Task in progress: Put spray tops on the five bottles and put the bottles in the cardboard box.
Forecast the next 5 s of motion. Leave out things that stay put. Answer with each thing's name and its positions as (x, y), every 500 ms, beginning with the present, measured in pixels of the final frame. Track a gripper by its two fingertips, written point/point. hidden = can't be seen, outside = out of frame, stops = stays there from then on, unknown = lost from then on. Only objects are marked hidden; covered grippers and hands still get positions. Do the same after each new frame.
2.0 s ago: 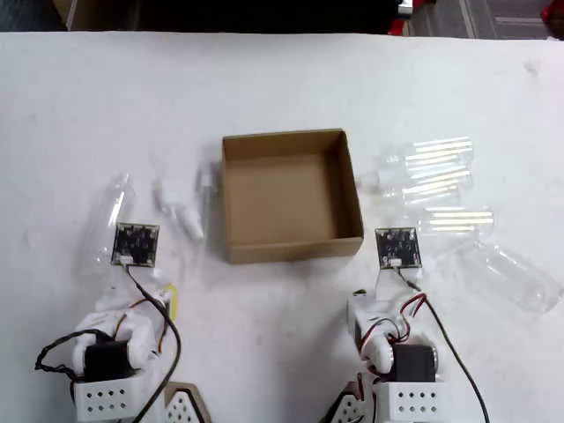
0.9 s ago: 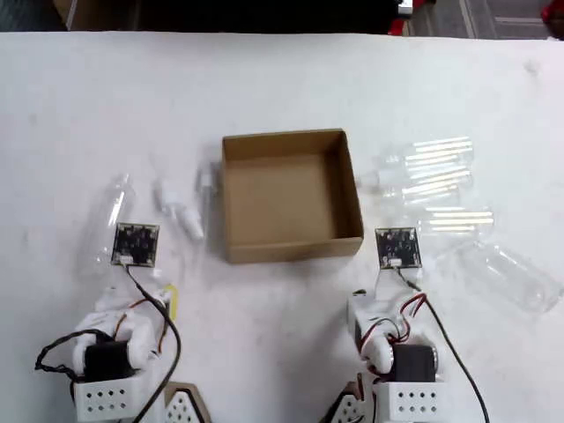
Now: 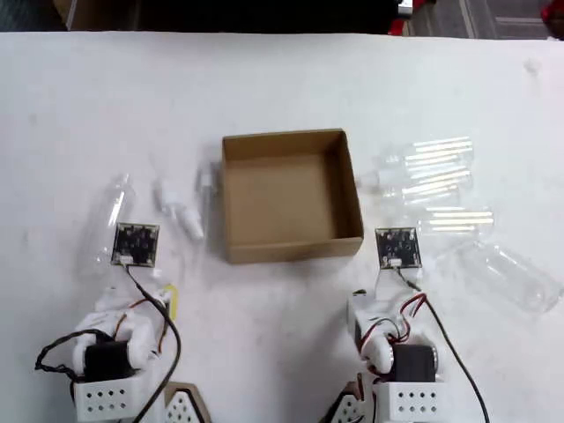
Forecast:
left gripper: (141, 282)/(172, 286) (141, 282)/(172, 286) (141, 267)/(172, 271) (144, 207)/(177, 211) (166, 196)/(198, 209) (223, 192)/(258, 213) (240, 200)/(276, 224) (222, 189)/(257, 212) (227, 191)/(262, 214) stops
right gripper: (360, 292)/(381, 292) (360, 292)/(381, 292) (360, 292)/(381, 292) (360, 292)/(381, 292) (360, 292)/(381, 292) (360, 292)/(381, 292) (361, 284)/(382, 285) (404, 229)/(428, 233) (436, 236)/(477, 241) (448, 241)/(500, 234) (460, 251)/(507, 236)

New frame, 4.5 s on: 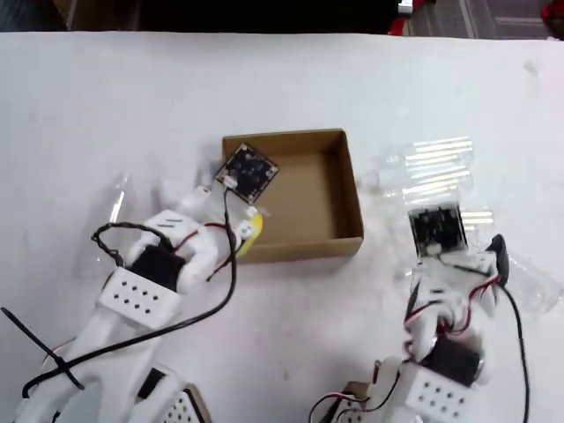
right gripper: (448, 241)/(500, 234) (460, 251)/(507, 236) (473, 261)/(515, 238) (478, 265)/(519, 239) (477, 267)/(516, 240) (475, 270)/(509, 243) (473, 272)/(502, 245) (478, 271)/(495, 252) (479, 271)/(494, 254) (482, 253)/(498, 237) (441, 202)/(460, 190)

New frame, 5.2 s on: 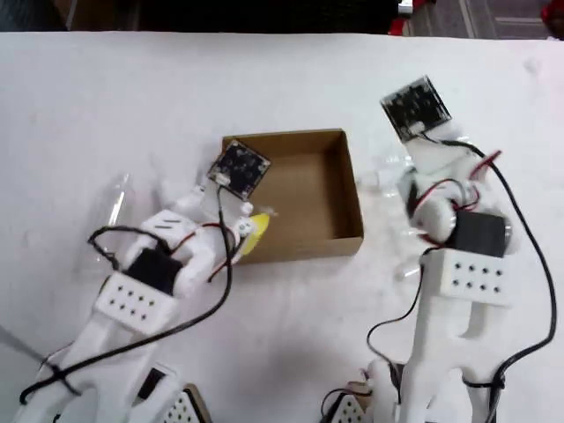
clear plastic bottle: hidden hidden hidden (344, 152) (343, 152) (341, 149) (341, 146) (343, 145) (342, 145) (337, 145) (332, 146)
left gripper: (220, 187)/(268, 214) (216, 188)/(265, 214) (211, 189)/(261, 215) (207, 189)/(258, 215) (211, 191)/(261, 216) (214, 192)/(264, 219) stops
right gripper: (412, 173)/(434, 164) (381, 149)/(401, 144) (350, 125)/(368, 123) (318, 101)/(336, 103) (320, 103)/(336, 103) (319, 100)/(335, 100) (320, 97)/(337, 98) (323, 95)/(340, 96) (327, 97)/(348, 98) (328, 106)/(358, 106) (324, 108)/(355, 108)

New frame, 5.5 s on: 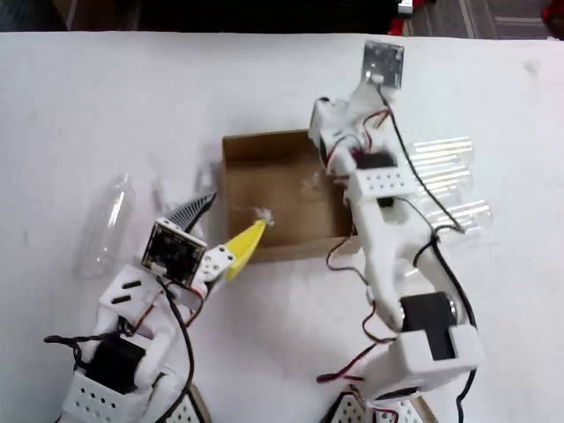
clear plastic bottle: (330, 148) (330, 149) (330, 148) (330, 152) (324, 143) (317, 149) (320, 152) (323, 149) (326, 146) stops
right gripper: (324, 99)/(354, 101) (327, 104)/(355, 106) (327, 97)/(354, 100) (338, 94)/(359, 99) (334, 91)/(352, 93) (307, 106)/(321, 104) (307, 108)/(317, 106) (311, 103)/(320, 101) (315, 100)/(324, 97) (316, 101)/(331, 96) (332, 96)/(357, 90)

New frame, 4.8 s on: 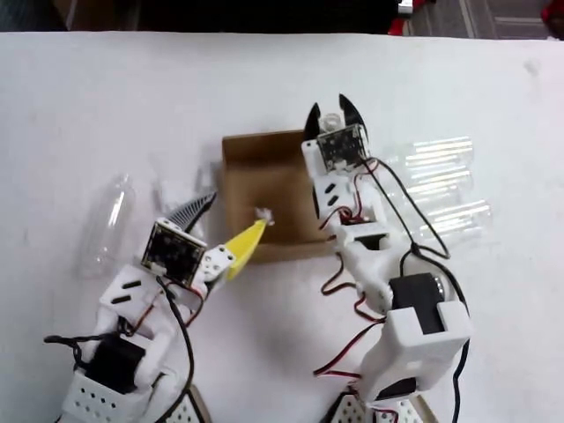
left gripper: (216, 192)/(266, 220) (216, 192)/(266, 220) (217, 193)/(266, 221) (175, 193)/(227, 216) (105, 192)/(163, 208) (81, 190)/(139, 199) (87, 186)/(142, 187) (93, 182)/(145, 176) (95, 187)/(137, 182) (97, 187)/(120, 180) (110, 159)/(133, 156)
right gripper: (316, 102)/(340, 93) (356, 87)/(383, 84) (407, 165)/(436, 165) (418, 223)/(448, 224) (401, 250)/(430, 253) (394, 261)/(423, 264) stops

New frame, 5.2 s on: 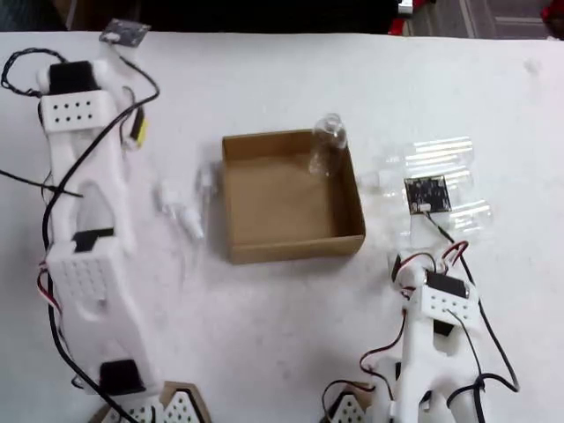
clear plastic bottle: hidden (187, 159) (230, 150) (267, 147) (270, 153) (252, 151) (232, 144) hidden hidden hidden (234, 146)
left gripper: (115, 148)/(138, 147) (175, 133)/(200, 138) (238, 112)/(262, 120) (280, 102)/(303, 111) (286, 101)/(307, 109) (269, 94)/(287, 98) (241, 94)/(256, 96) (243, 99)/(259, 101) (245, 102)/(262, 104) (244, 98)/(259, 100) (238, 92)/(251, 93)
right gripper: (394, 261)/(423, 264) (394, 261)/(423, 264) (401, 259)/(430, 264) (407, 257)/(435, 263) (406, 257)/(435, 263) (404, 258)/(432, 264) stops

